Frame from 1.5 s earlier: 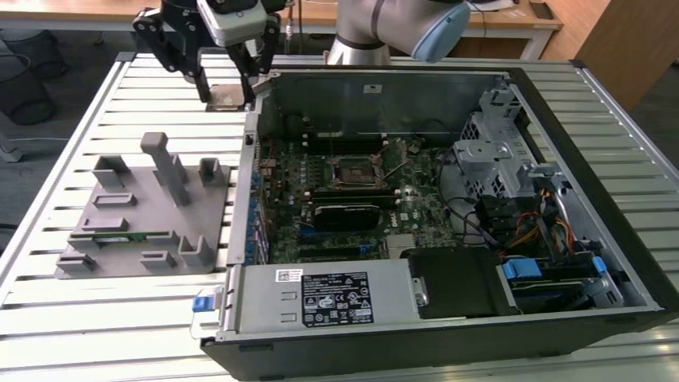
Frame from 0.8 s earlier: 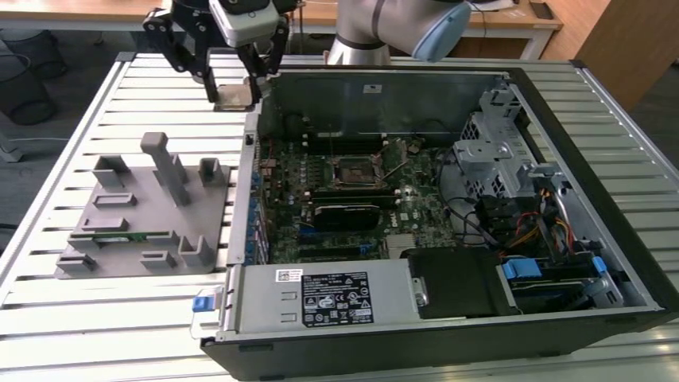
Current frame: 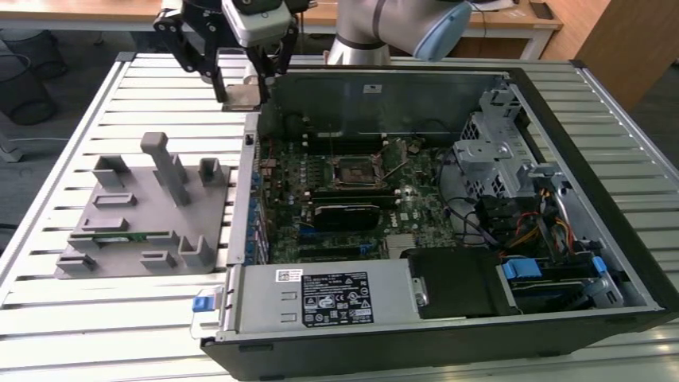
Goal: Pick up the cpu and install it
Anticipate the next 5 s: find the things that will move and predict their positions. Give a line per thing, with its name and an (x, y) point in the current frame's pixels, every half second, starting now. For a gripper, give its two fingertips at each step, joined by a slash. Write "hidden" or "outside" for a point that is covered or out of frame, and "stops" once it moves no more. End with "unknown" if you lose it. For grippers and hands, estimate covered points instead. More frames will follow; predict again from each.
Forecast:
silver square CPU: (242, 97) (246, 97) (250, 97) (255, 97) (259, 97) (264, 97) (269, 97) (275, 97) (279, 97) (283, 97) (287, 97)
gripper: (264, 106)/(229, 105) (269, 106)/(233, 105) (273, 106)/(237, 105) (277, 106)/(241, 105) (281, 105)/(246, 105) (285, 105)/(250, 105) (290, 105)/(254, 105) (294, 105)/(259, 105) (298, 105)/(263, 105) (302, 105)/(267, 105) (306, 105)/(271, 105)

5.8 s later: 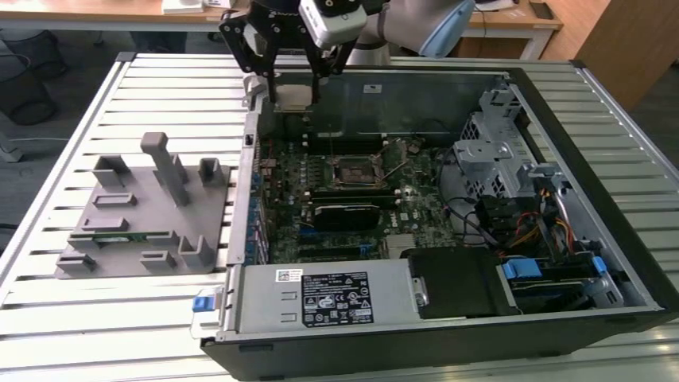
silver square CPU: (293, 97) (297, 97) (302, 97) (306, 97) (310, 97) (314, 97) (319, 97) (323, 96) (326, 95) (330, 94) (333, 92)
gripper: (312, 105)/(277, 105) (317, 105)/(282, 105) (321, 105)/(286, 105) (325, 105)/(290, 105) (328, 105)/(294, 105) (332, 105)/(298, 105) (337, 105)/(302, 105) (341, 105)/(307, 105) (347, 105)/(313, 104) stops

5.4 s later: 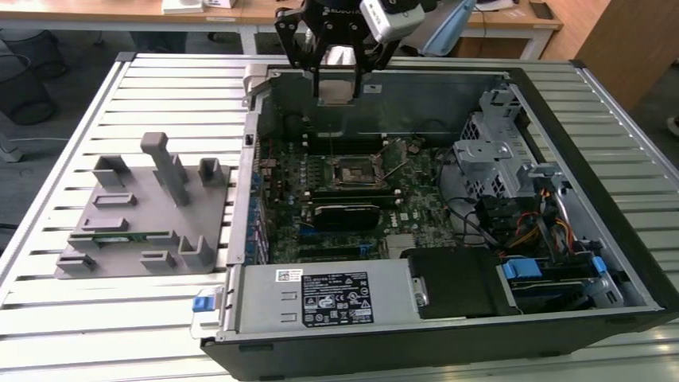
silver square CPU: (336, 91) (348, 91) (360, 90) (370, 90) stops
gripper: (351, 100)/(318, 99) (359, 99)/(326, 98) (373, 98)/(341, 98) (387, 98)/(355, 98) stops

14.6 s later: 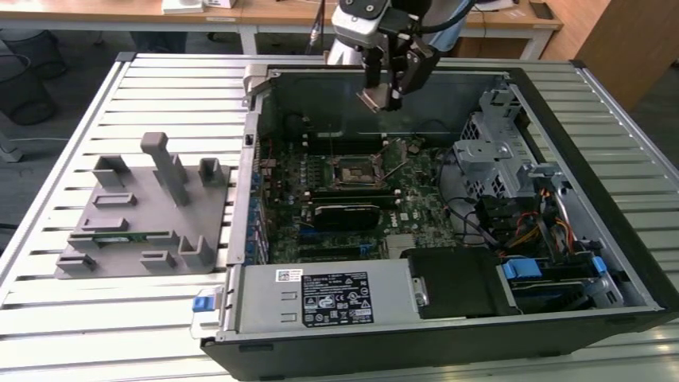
silver square CPU: (378, 98) (378, 98) (378, 99) (378, 100) (378, 101) (377, 102) (376, 104) (375, 107) (374, 110) (373, 113) (371, 117)
gripper: (389, 114)/(372, 95) (389, 115)/(373, 96) (387, 117)/(374, 97) (386, 118)/(376, 98) (385, 119)/(377, 98) (383, 120)/(376, 99) (379, 123)/(374, 102) (377, 125)/(372, 105) (375, 127)/(371, 107) (375, 130)/(369, 111) (373, 134)/(368, 114)

